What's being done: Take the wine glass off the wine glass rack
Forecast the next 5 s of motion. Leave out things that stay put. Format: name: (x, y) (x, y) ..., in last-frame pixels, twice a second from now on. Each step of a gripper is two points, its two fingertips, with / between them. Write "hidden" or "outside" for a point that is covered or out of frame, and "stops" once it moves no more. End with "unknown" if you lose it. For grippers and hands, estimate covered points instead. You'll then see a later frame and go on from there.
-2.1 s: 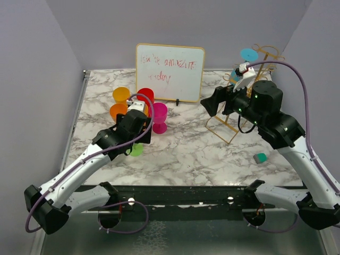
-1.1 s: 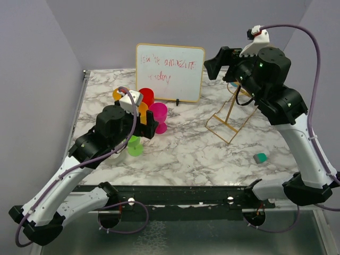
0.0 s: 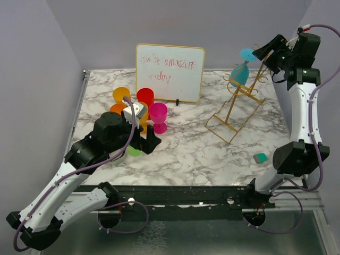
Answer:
blue plastic wine glass: (242, 70) (242, 70) (242, 70) (240, 70) (242, 69) (247, 67) (246, 66) (245, 63) (245, 62) (244, 62) (234, 60)
robot's right gripper: (254, 53)/(263, 61) (254, 54)/(259, 59) (254, 53)/(259, 59) (253, 55)/(256, 58) (253, 56)/(255, 57) (255, 54)/(255, 54) (253, 54)/(253, 54) (253, 49)/(253, 49) (251, 47)/(251, 47) (251, 50)/(251, 50) (242, 47)/(242, 47)

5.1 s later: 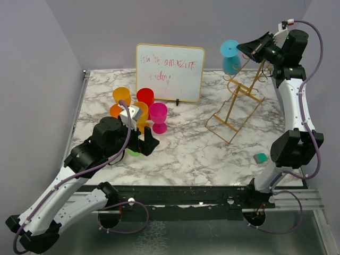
blue plastic wine glass: (231, 59) (216, 72) (201, 84) (195, 99) (191, 117) (185, 135) (184, 135) (182, 135) (181, 134) (179, 134) (182, 141)
robot's left gripper: (141, 133)/(159, 141) (138, 131)/(156, 138) (136, 124)/(154, 130) (136, 120)/(154, 125) (153, 118)/(166, 127) (176, 130)/(181, 137) (180, 137)/(182, 140) (181, 141)/(181, 141) (181, 141)/(181, 141) (177, 139)/(179, 142) (167, 135)/(177, 145)
robot's right gripper: (237, 47)/(237, 47) (214, 57)/(214, 57) (208, 75)/(208, 75) (204, 96)/(204, 96) (200, 116)/(200, 116) (192, 131)/(192, 131) (190, 133)/(190, 133) (191, 137)/(191, 135) (190, 147)/(190, 145) (185, 147)/(185, 147) (192, 154)/(192, 154)

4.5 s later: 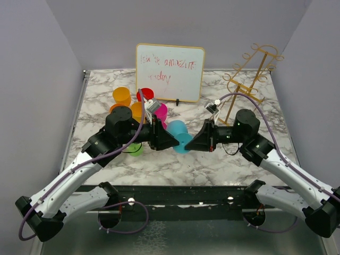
blue plastic wine glass: (179, 134) (182, 141) (184, 147) (188, 152) (189, 155) (188, 157) (185, 155) (176, 141) (168, 140) (161, 143) (155, 145)
robot's left gripper: (176, 139)/(179, 142) (167, 135)/(177, 145) (164, 132)/(175, 142) (166, 131)/(177, 142) (177, 141)/(177, 152) (177, 153)/(177, 154) (175, 152)/(175, 152) (172, 138)/(172, 138) (168, 137)/(168, 137) (167, 142)/(167, 142) (160, 143)/(160, 143)
robot's right gripper: (185, 147)/(185, 147) (192, 154)/(192, 154) (197, 169)/(197, 169) (204, 178)/(204, 178) (206, 179)/(206, 179) (207, 183)/(206, 181) (205, 182)/(200, 168) (203, 175)/(199, 155) (200, 160)/(201, 140) (204, 133)/(212, 121) (206, 126)/(216, 124)

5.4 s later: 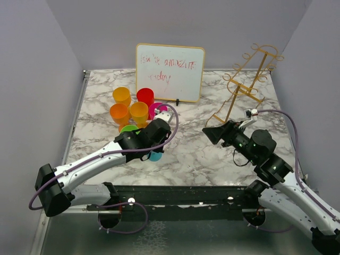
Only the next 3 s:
robot's left gripper: (161, 143)/(161, 143) (160, 144)/(163, 145) (157, 143)/(166, 146) (152, 134)/(171, 141) (148, 125)/(168, 132) (129, 110)/(152, 115) (109, 100)/(132, 100)
robot's right gripper: (204, 128)/(214, 128) (205, 128)/(215, 129) (207, 130)/(217, 131) (200, 133)/(210, 132) (190, 136)/(198, 130) (193, 113)/(208, 105) (197, 96)/(216, 90)

